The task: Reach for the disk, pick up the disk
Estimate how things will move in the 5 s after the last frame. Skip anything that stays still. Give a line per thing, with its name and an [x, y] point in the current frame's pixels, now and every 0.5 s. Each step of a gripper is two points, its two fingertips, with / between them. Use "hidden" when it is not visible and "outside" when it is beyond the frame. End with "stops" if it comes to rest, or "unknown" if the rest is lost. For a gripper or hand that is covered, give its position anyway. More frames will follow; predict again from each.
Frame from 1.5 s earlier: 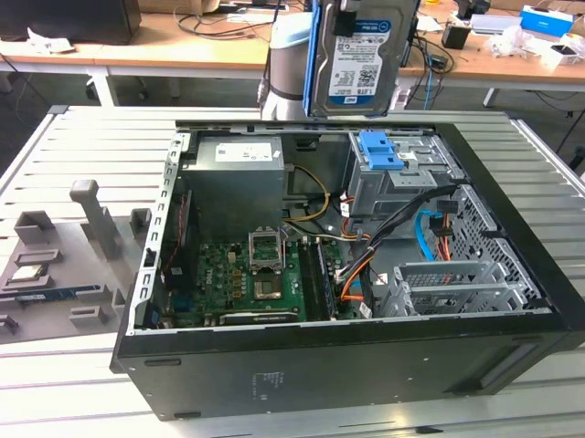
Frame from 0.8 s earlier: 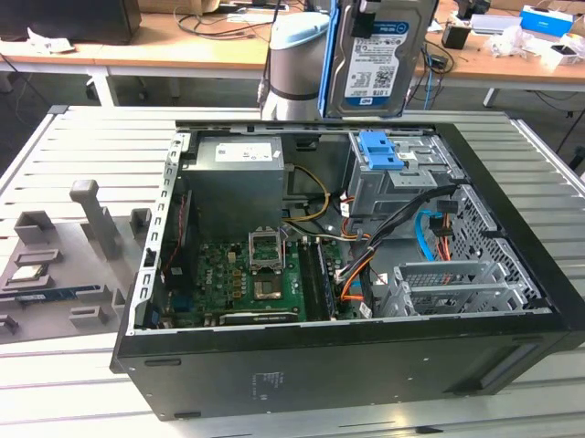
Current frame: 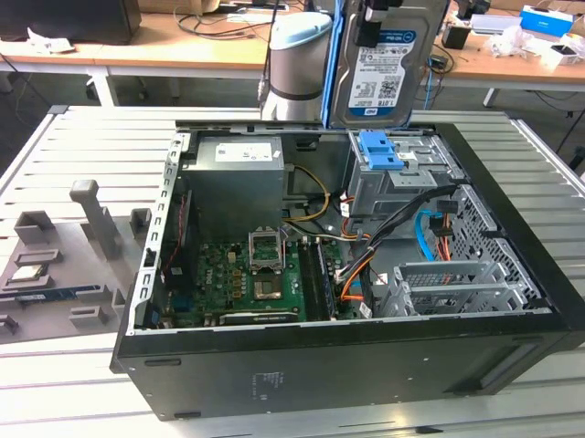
hard disk in blue caddy: [384, 60] [386, 65] [388, 69] [391, 73] [396, 79] [399, 83] [402, 87] [404, 91] [407, 95] [409, 99] [412, 103]
black two-finger gripper: [367, 44]/[364, 34] [369, 48]/[366, 38] [371, 52]/[368, 42] [373, 57]/[370, 46] [377, 63]/[373, 52] [379, 66]/[376, 55] [382, 70]/[378, 59] [384, 75]/[380, 62] [387, 79]/[382, 66] [389, 83]/[384, 70] [392, 88]/[387, 75]

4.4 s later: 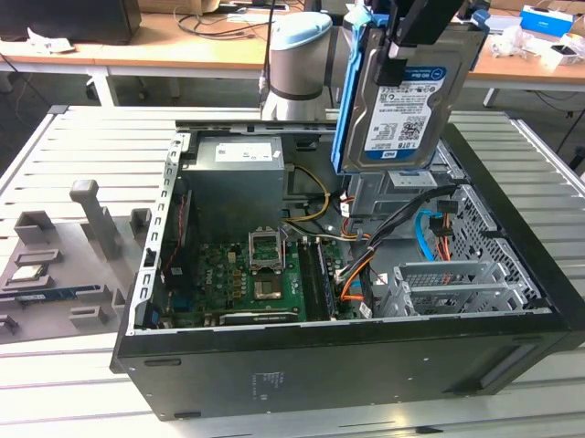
hard disk in blue caddy: [409, 98] [411, 102] [414, 107] [417, 112] [420, 117] [424, 122] [430, 131] [439, 145] [449, 161] [458, 174] [470, 181]
black two-finger gripper: [388, 82]/[384, 69] [391, 87]/[387, 74] [394, 92]/[390, 79] [397, 98]/[393, 84] [400, 103]/[396, 89] [403, 109]/[399, 95] [408, 118]/[403, 104] [417, 135]/[411, 119] [426, 152]/[420, 136] [434, 166]/[428, 150] [446, 174]/[439, 157]

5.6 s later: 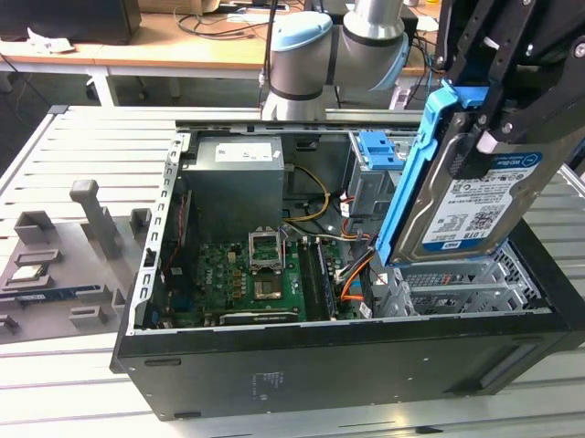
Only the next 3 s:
hard disk in blue caddy: [490, 181] [496, 186] [502, 191] [508, 196] [513, 202] [511, 209] [506, 214]
black two-finger gripper: [467, 174]/[459, 157] [474, 180]/[466, 162] [481, 186]/[472, 168] [488, 191]/[479, 173] [495, 197]/[486, 179] [492, 204]/[484, 186] [488, 211]/[480, 193]

